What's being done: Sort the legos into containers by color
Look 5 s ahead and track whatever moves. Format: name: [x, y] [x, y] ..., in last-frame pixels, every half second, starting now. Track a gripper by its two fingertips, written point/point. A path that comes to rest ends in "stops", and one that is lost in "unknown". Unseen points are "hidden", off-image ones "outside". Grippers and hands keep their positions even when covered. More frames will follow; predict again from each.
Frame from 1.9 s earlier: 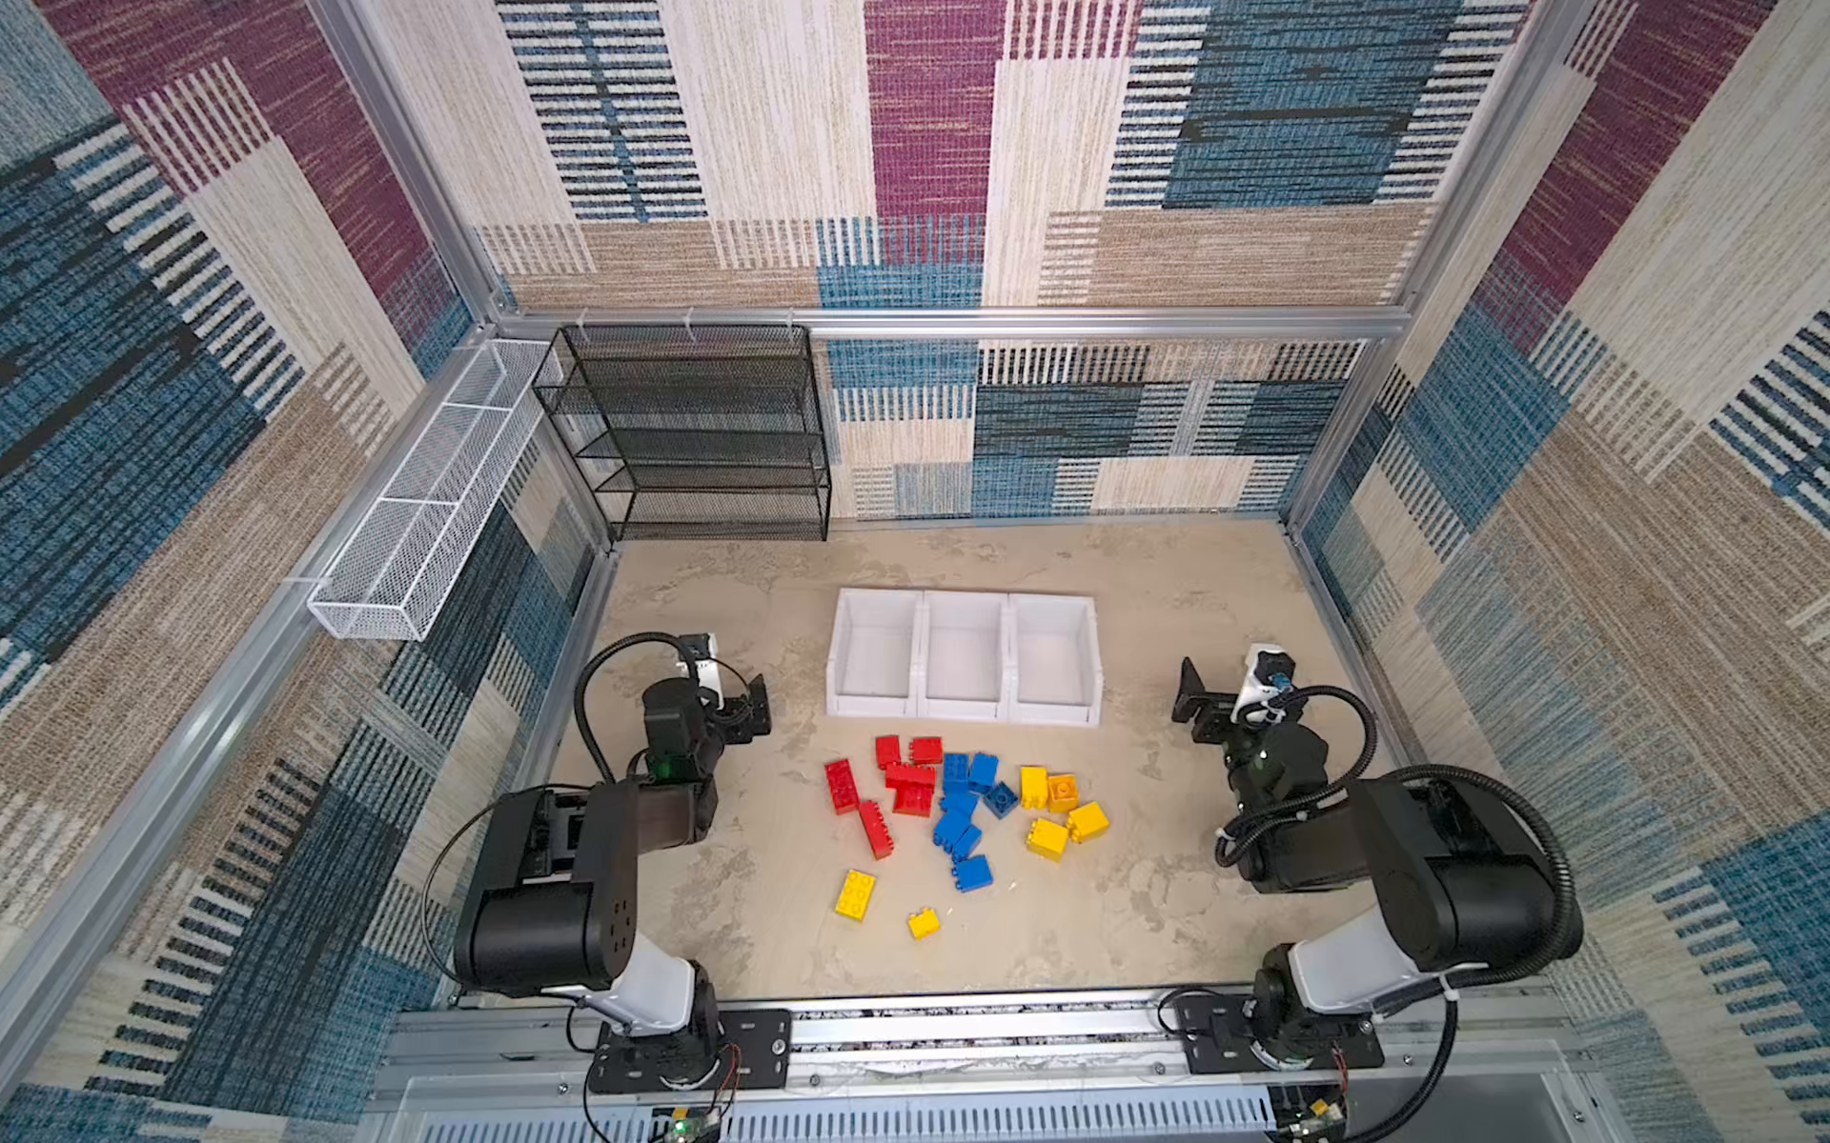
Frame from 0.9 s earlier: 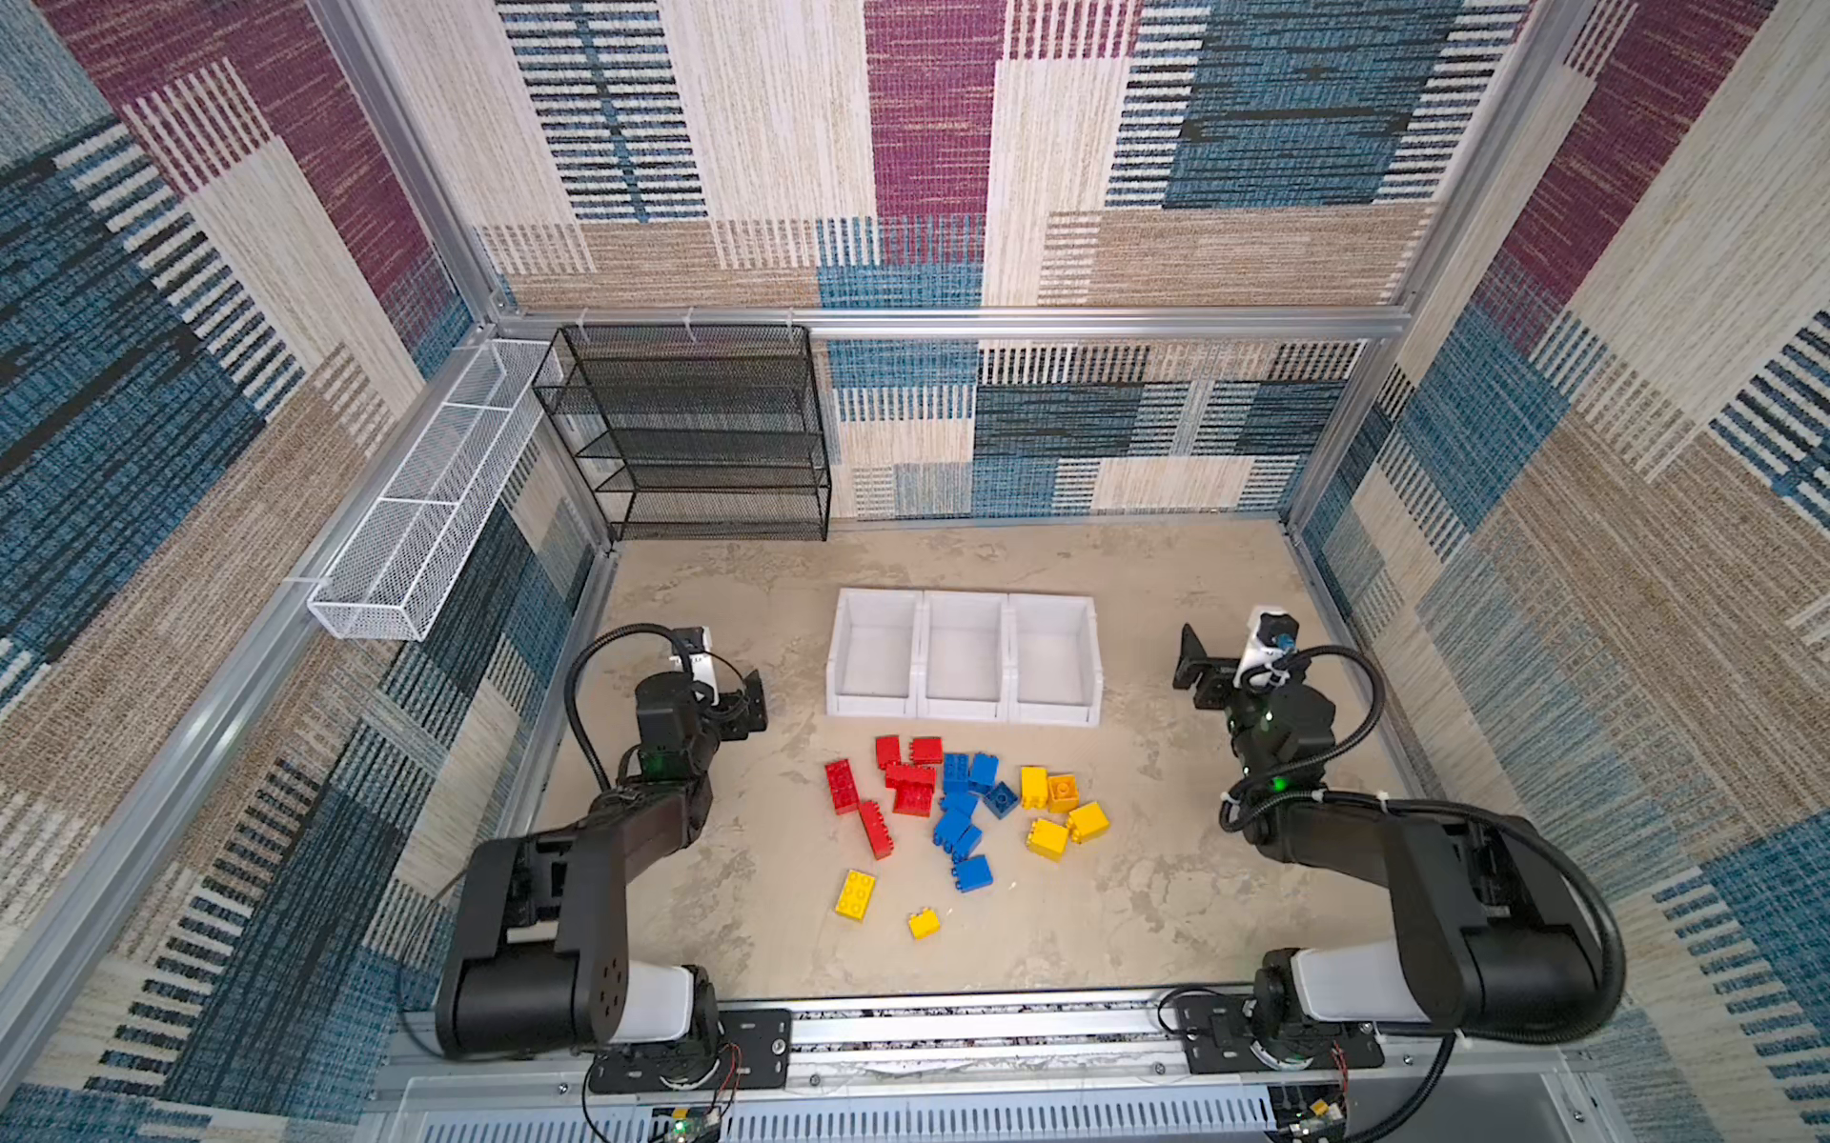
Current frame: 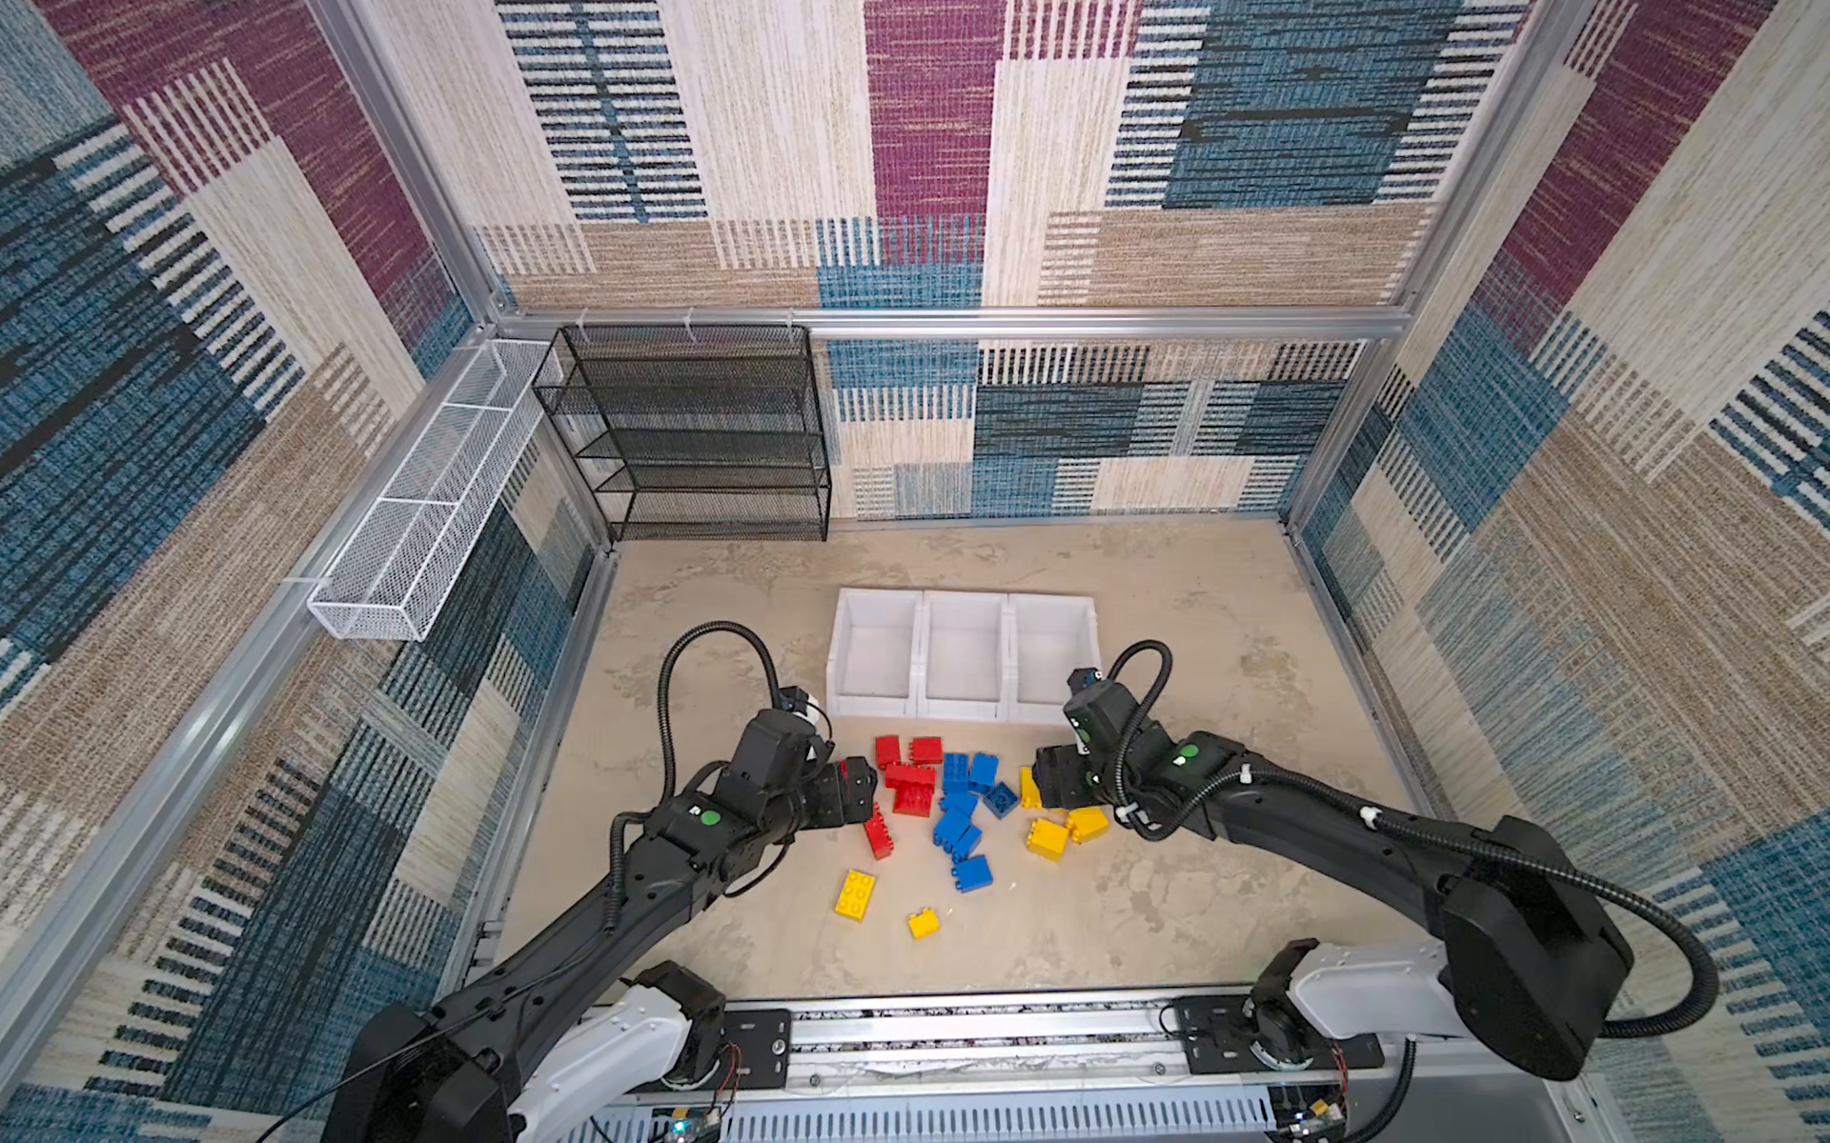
robot's left gripper: [806, 785]/[874, 777] [806, 799]/[873, 789] [801, 799]/[868, 788] [800, 803]/[867, 793] [797, 810]/[862, 800] [797, 813]/[861, 803] [803, 830]/[863, 820] [830, 836]/[884, 831] [858, 836]/[902, 833] [877, 834]/[907, 835] [875, 835]/[892, 836]
robot's right gripper: [1035, 773]/[1090, 768] [1048, 796]/[1079, 793] [1053, 780]/[1076, 778] [1041, 666]/[1063, 665] [1030, 668]/[1053, 667] [1024, 661]/[1061, 659] [1046, 675]/[1085, 675] [1060, 693]/[1099, 694] stops

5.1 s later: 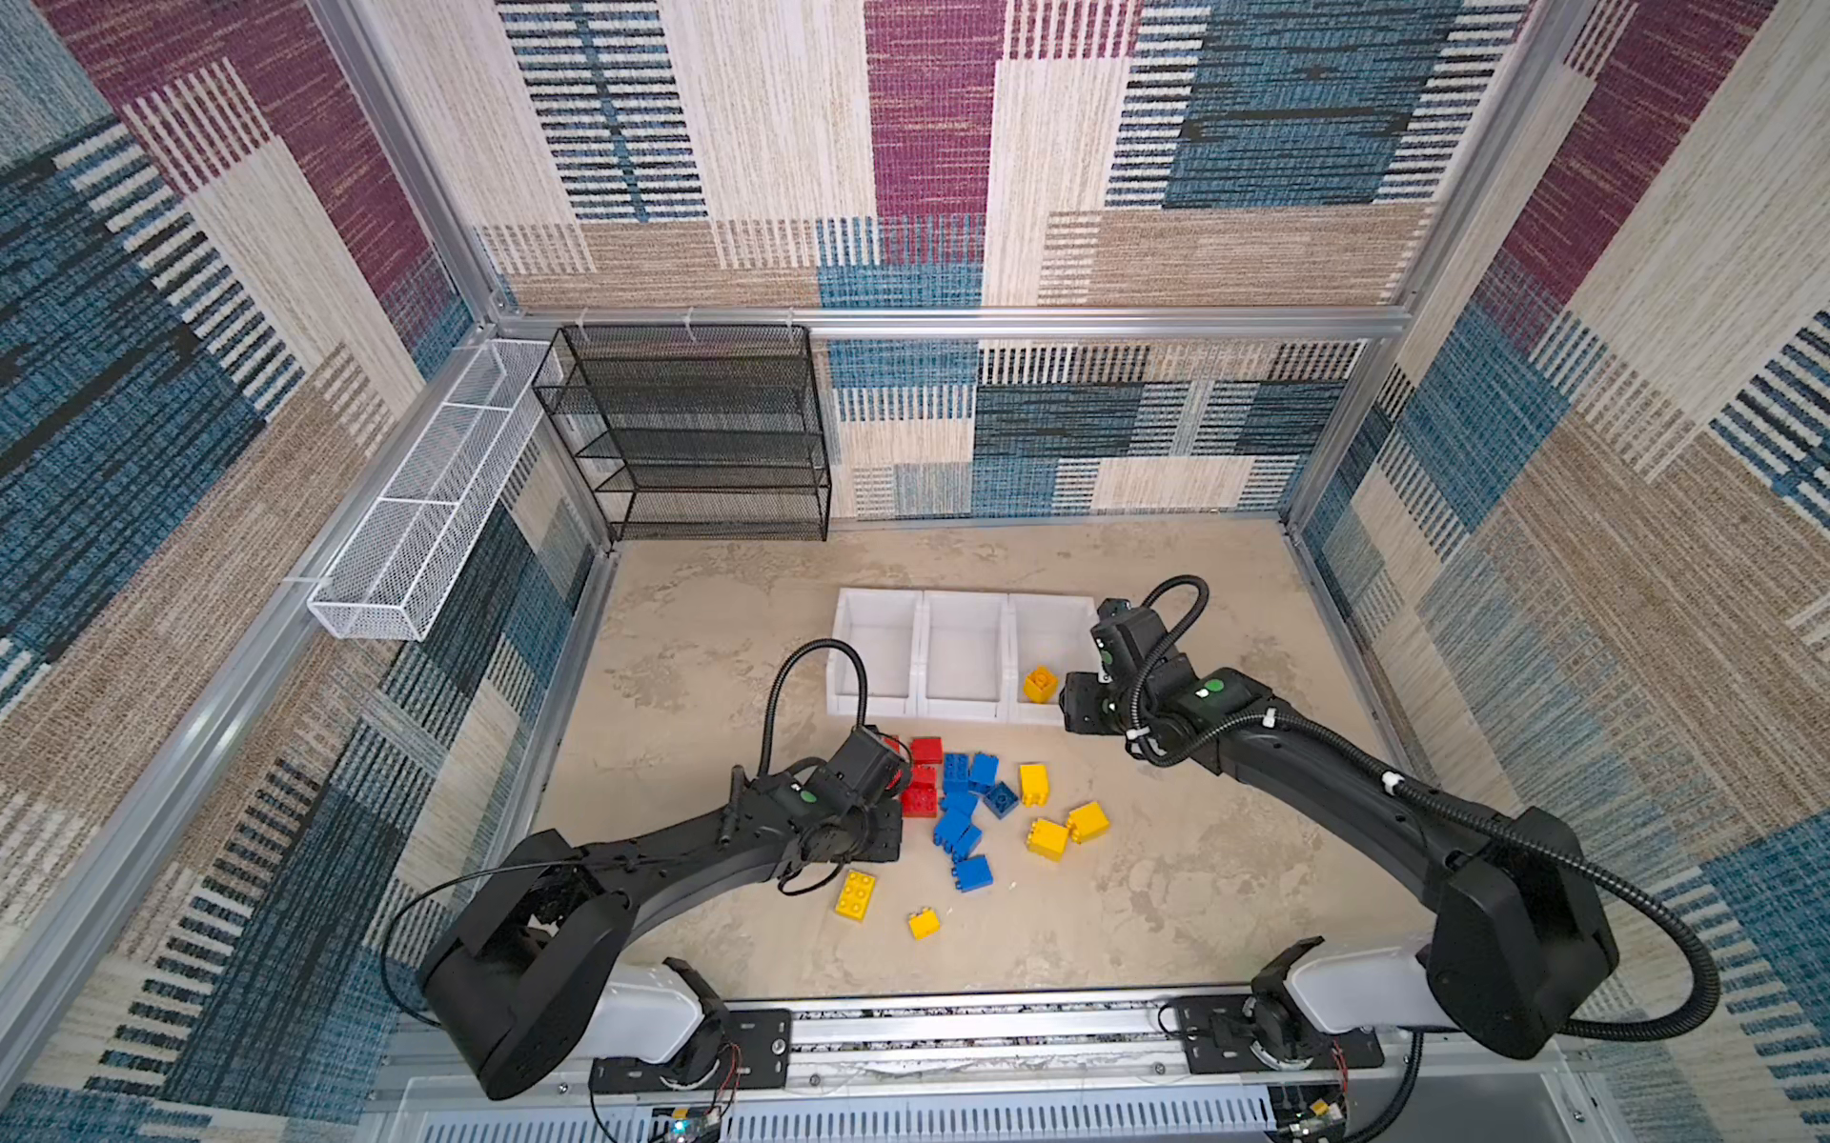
robot's left gripper: [875, 834]/[892, 834] [875, 758]/[892, 759] [877, 669]/[892, 669] [884, 679]/[900, 681] [875, 666]/[904, 670] [847, 706]/[879, 708] [818, 771]/[851, 768] [807, 792]/[841, 786] [807, 802]/[840, 796] stops
robot's right gripper: [1061, 700]/[1099, 702] [1064, 700]/[1101, 702] [1070, 698]/[1107, 701] [1075, 706]/[1113, 709] [1076, 704]/[1113, 707] [1082, 712]/[1120, 715] [1020, 759]/[1056, 756] [953, 800]/[991, 791] [927, 829]/[965, 810] stops

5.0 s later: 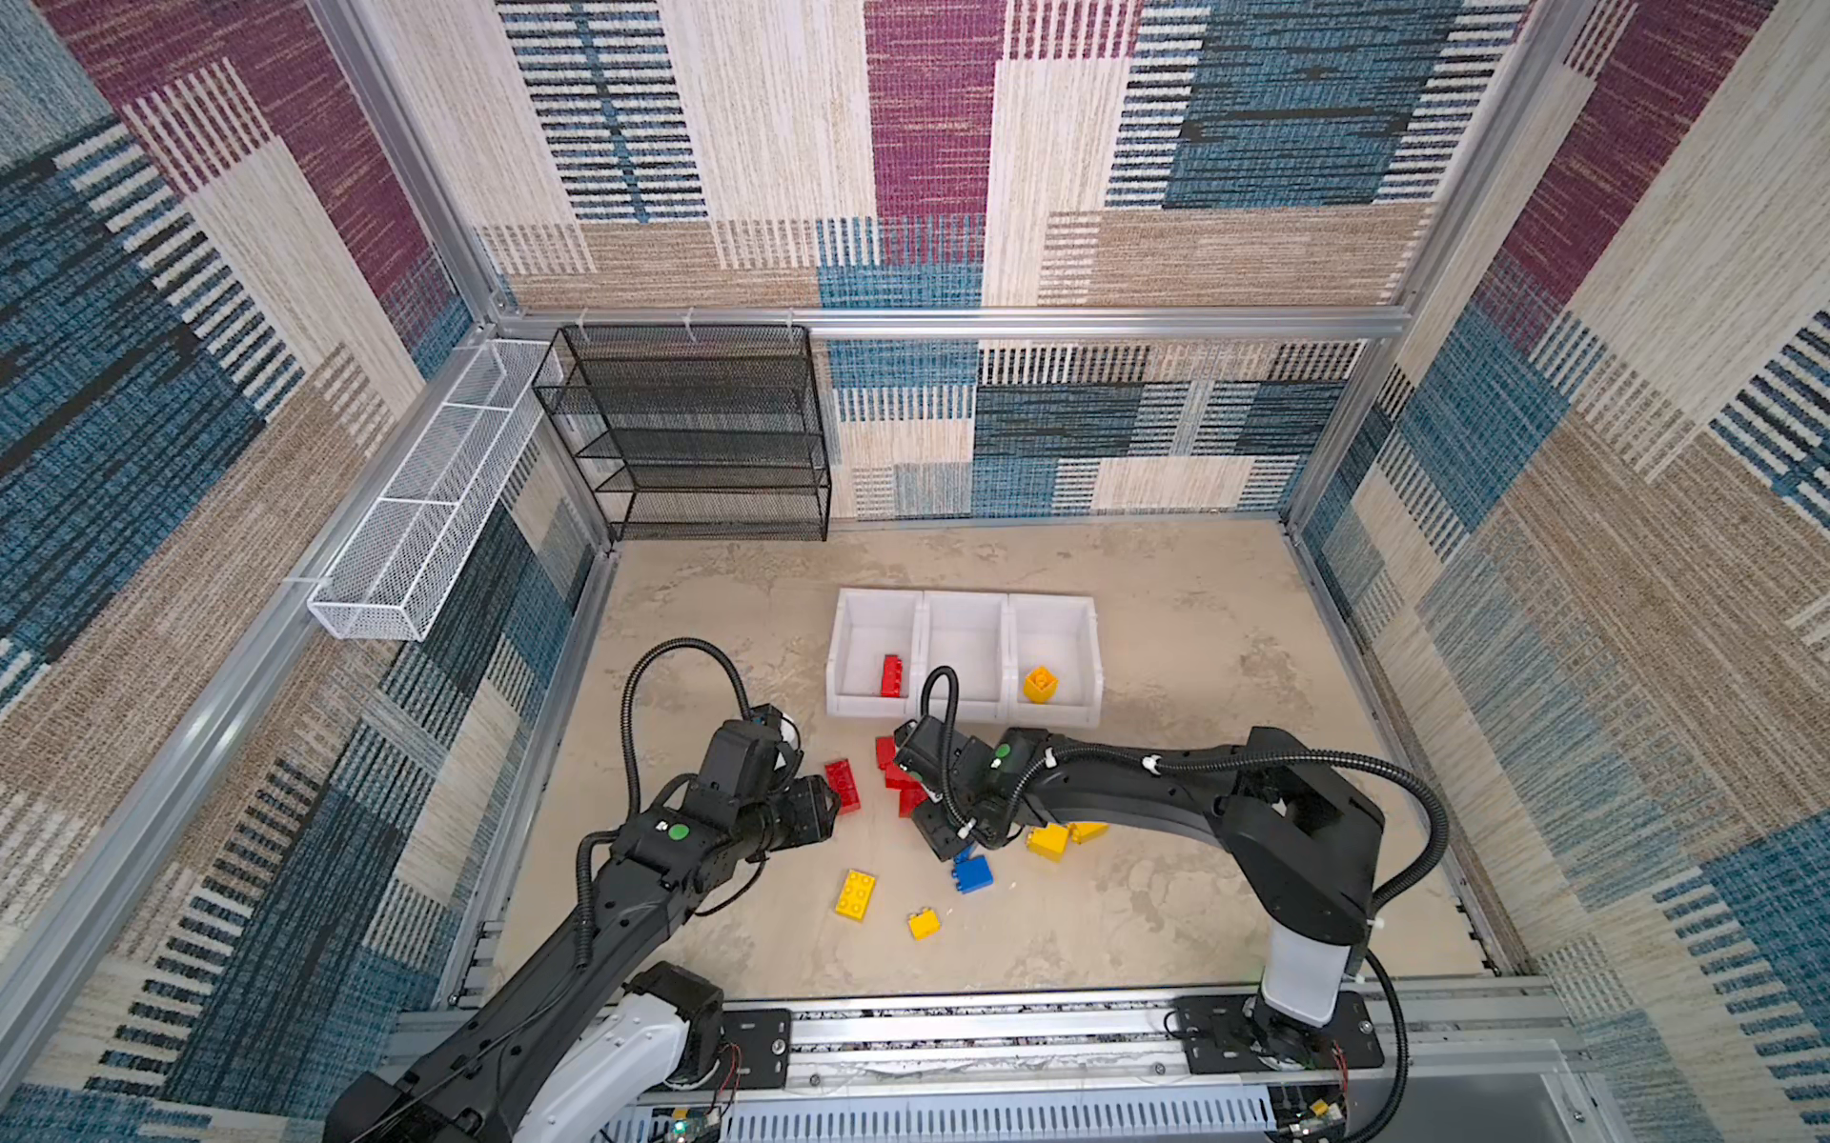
robot's left gripper: [806, 808]/[839, 801] [805, 810]/[838, 803] [804, 808]/[837, 801] [802, 817]/[835, 810] [804, 821]/[837, 813] [804, 828]/[838, 820] [802, 826]/[840, 816] [813, 810]/[854, 802] [823, 798]/[863, 792] [825, 788]/[857, 785] [833, 783]/[854, 782]
robot's right gripper: [928, 835]/[959, 812] [932, 828]/[958, 810] [908, 756]/[936, 738] [953, 670]/[981, 661] [942, 660]/[977, 650] [948, 656]/[989, 646] [975, 682]/[1017, 673] [997, 705]/[1041, 698] [1010, 717]/[1055, 712] stops

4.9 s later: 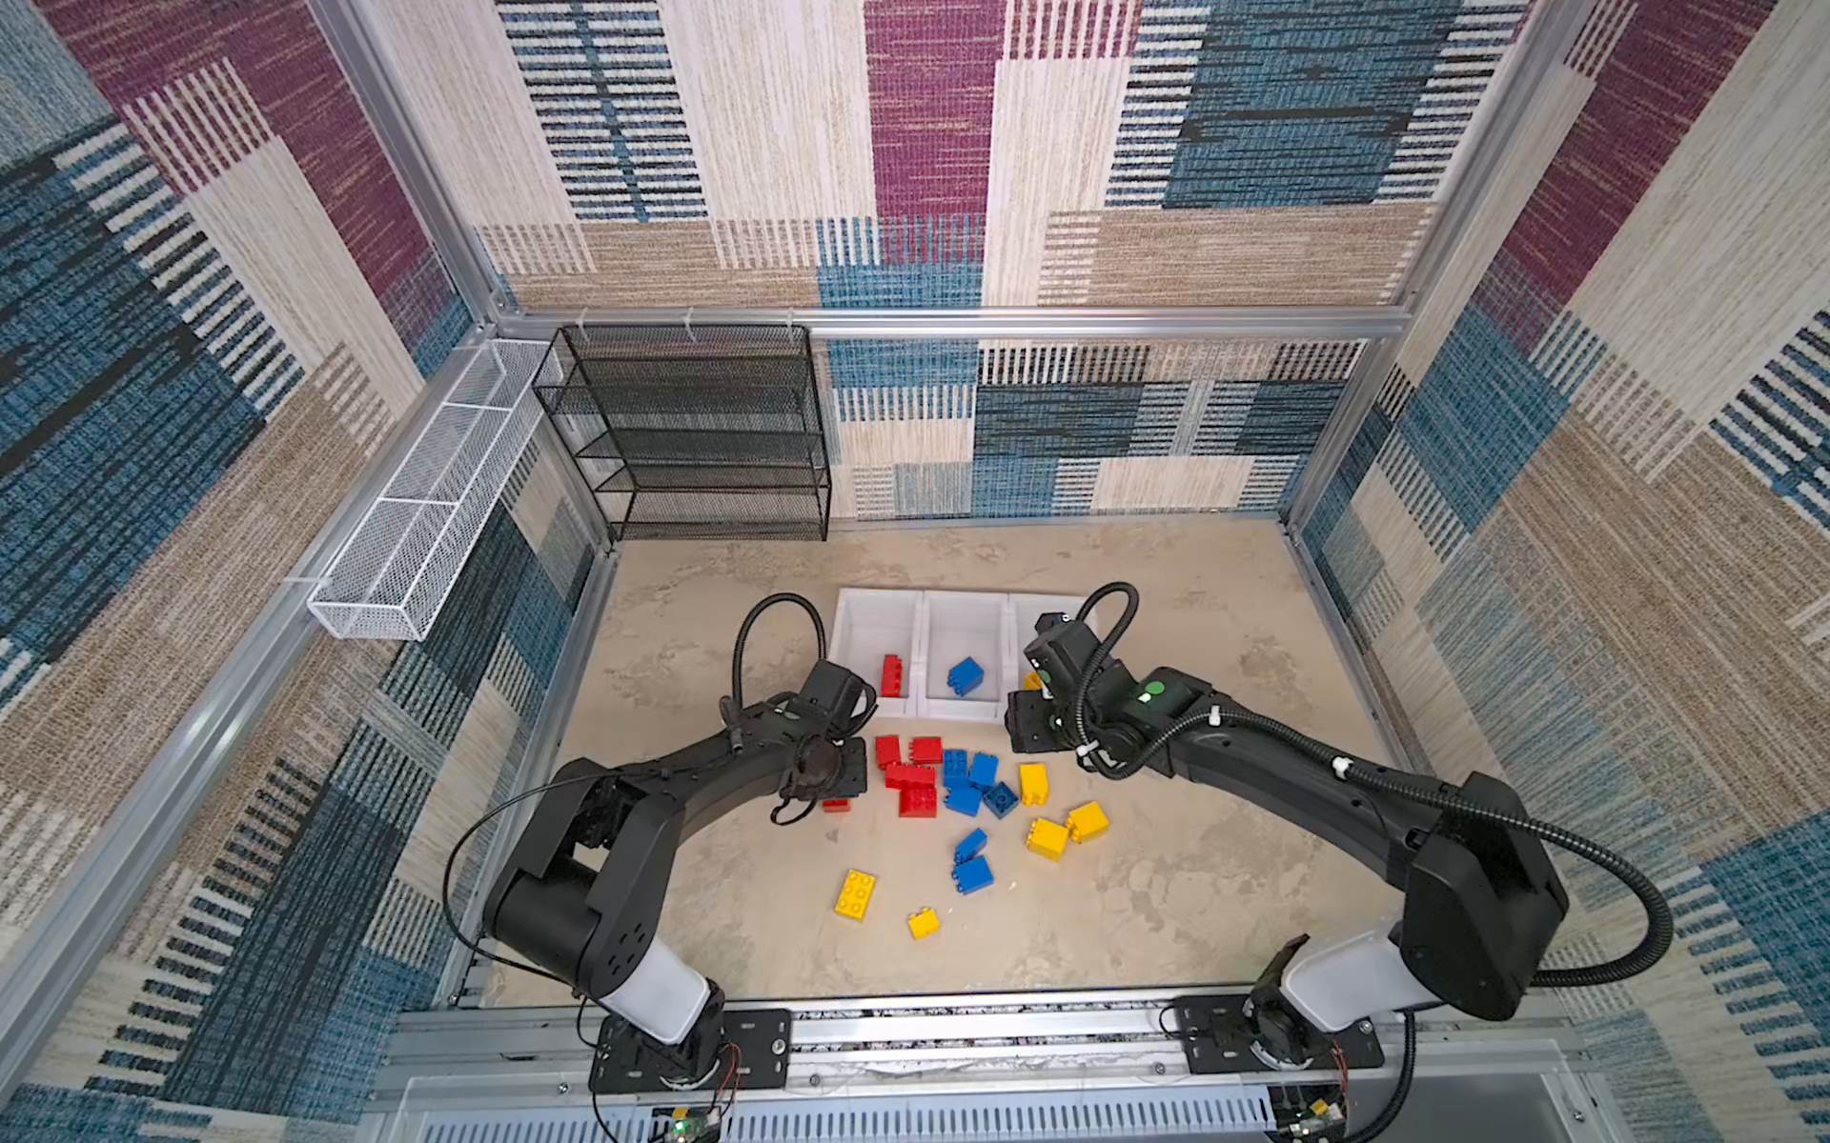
long red lego brick: [838, 792] [845, 779] [874, 693] [878, 672] hidden [864, 674] stops
robot's left gripper: [832, 783]/[852, 781] [840, 771]/[861, 770] [870, 674]/[891, 674] [867, 654]/[892, 655] [853, 666]/[889, 666] [816, 760]/[854, 756] [812, 786]/[849, 778] [819, 802]/[855, 794] [822, 808]/[857, 800] [820, 816]/[855, 809] [819, 828]/[854, 821]
robot's right gripper: [1006, 721]/[1051, 718] [1018, 727]/[1064, 725] [1022, 723]/[1066, 721] [1022, 723]/[1067, 721] [1017, 723]/[1064, 719] [1007, 734]/[1052, 728] [990, 746]/[1036, 742] [970, 757]/[1014, 754] [969, 768]/[1008, 767] stops

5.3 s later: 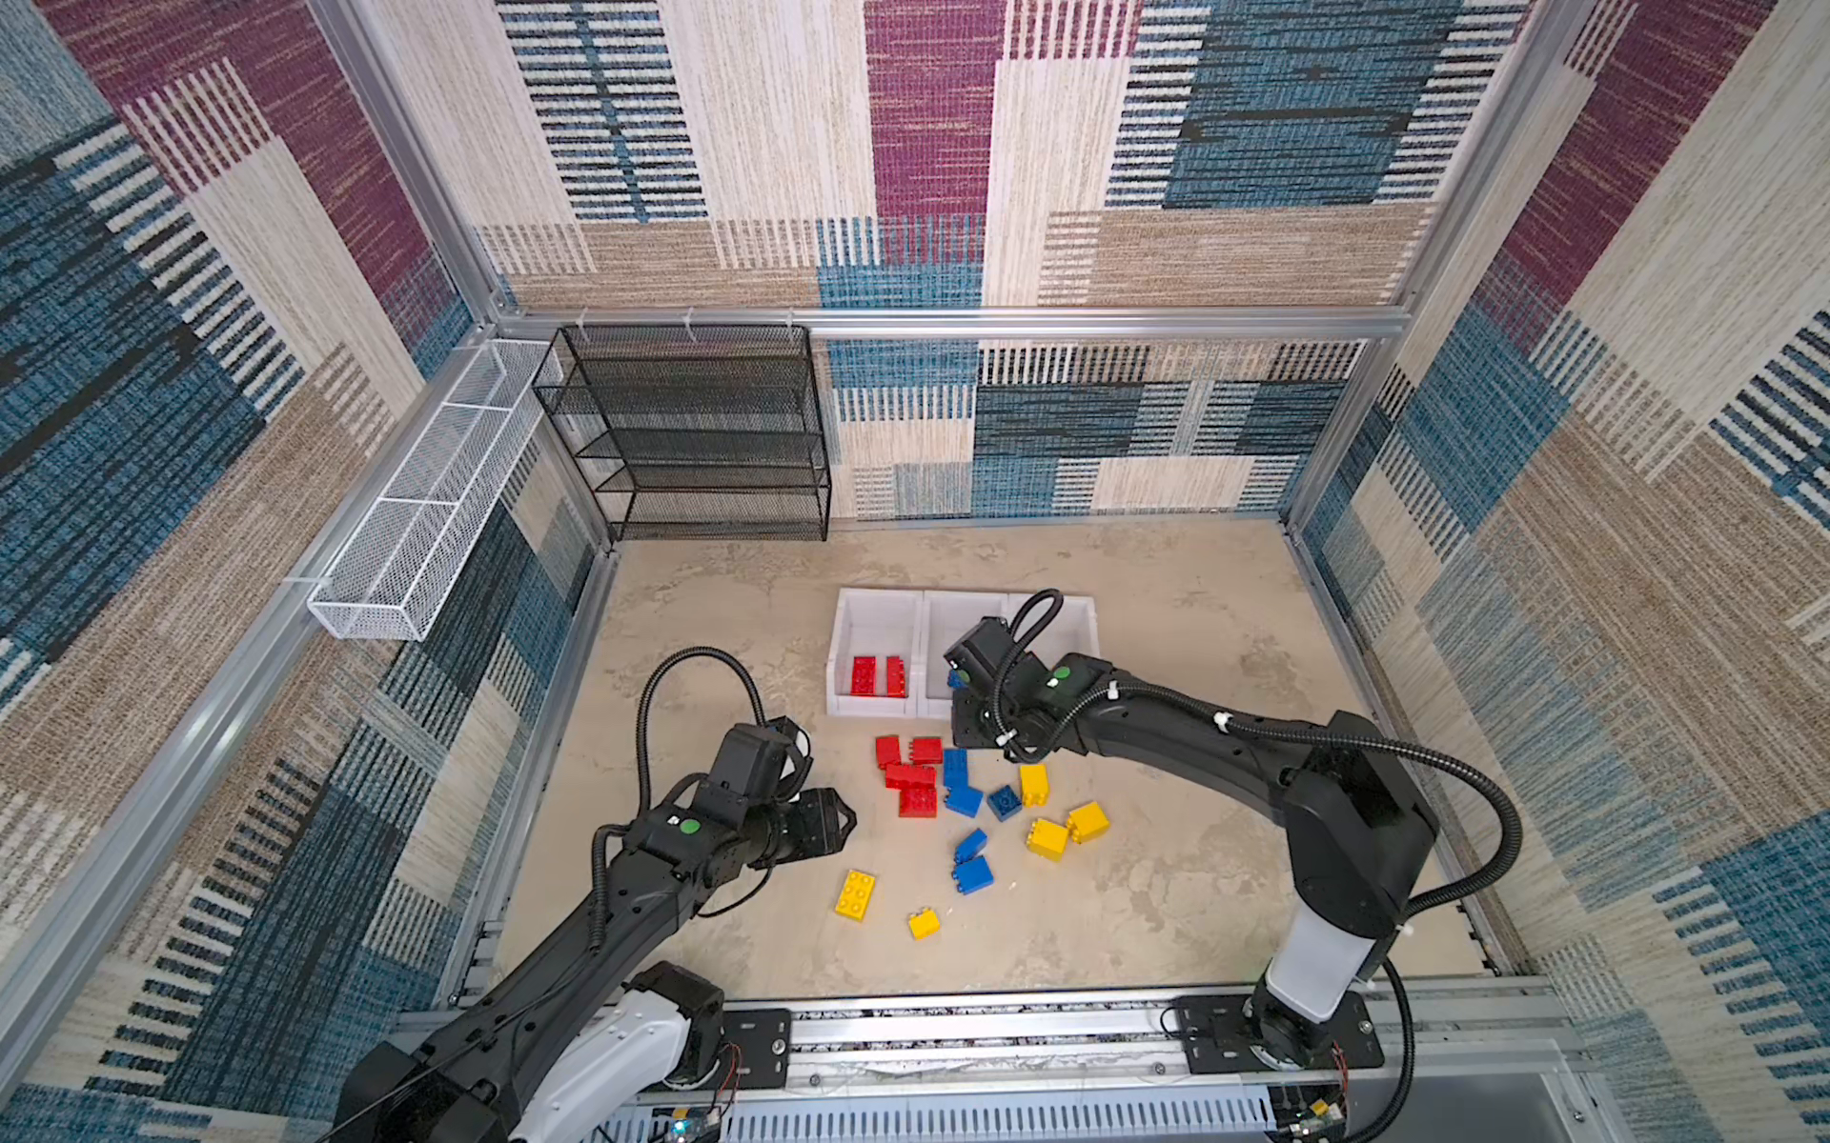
robot's left gripper: [820, 828]/[854, 820] [815, 826]/[850, 818] [818, 823]/[853, 814] [828, 824]/[864, 816] [874, 818]/[915, 819] [896, 789]/[938, 794] [893, 768]/[938, 778] stops
robot's right gripper: [960, 721]/[983, 722] [942, 624]/[964, 623] [936, 628]/[963, 627] [948, 634]/[982, 633] [1002, 679]/[1038, 679] [1036, 701]/[1075, 701] [1040, 705]/[1081, 706] stops

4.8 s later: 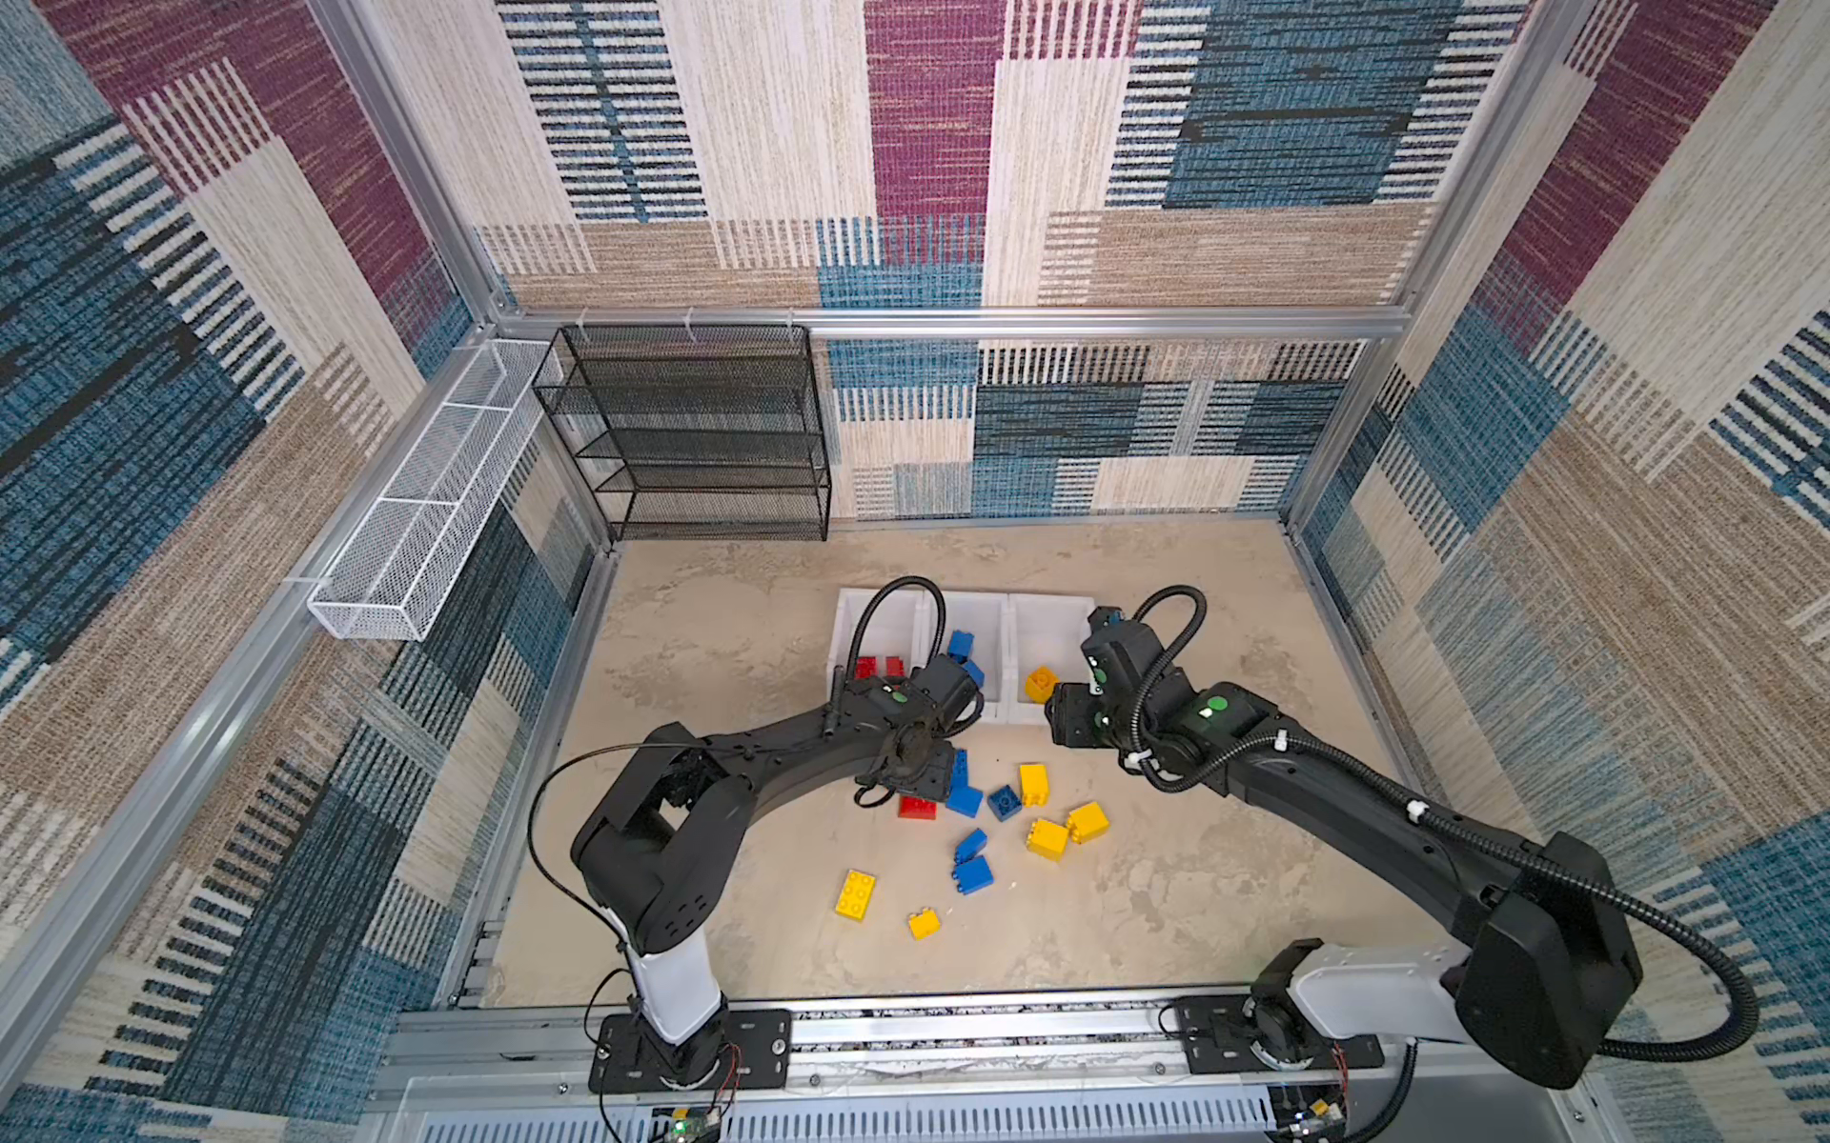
robot's left gripper: [887, 773]/[933, 783] [890, 726]/[937, 732] [849, 647]/[894, 648] [864, 635]/[906, 637] [862, 626]/[910, 628] [849, 649]/[900, 650] [806, 756]/[858, 749] [800, 792]/[850, 782] [805, 808]/[854, 799] [803, 815]/[851, 805] [799, 822]/[848, 812]
robot's right gripper: [1047, 709]/[1088, 710] [1050, 709]/[1092, 710] [1054, 704]/[1096, 706] [1058, 708]/[1101, 711] [1064, 711]/[1108, 714] [1067, 721]/[1110, 724] [1037, 729]/[1077, 730] [955, 743]/[994, 739] [934, 761]/[971, 759] [942, 767]/[967, 766] [935, 723]/[959, 722]

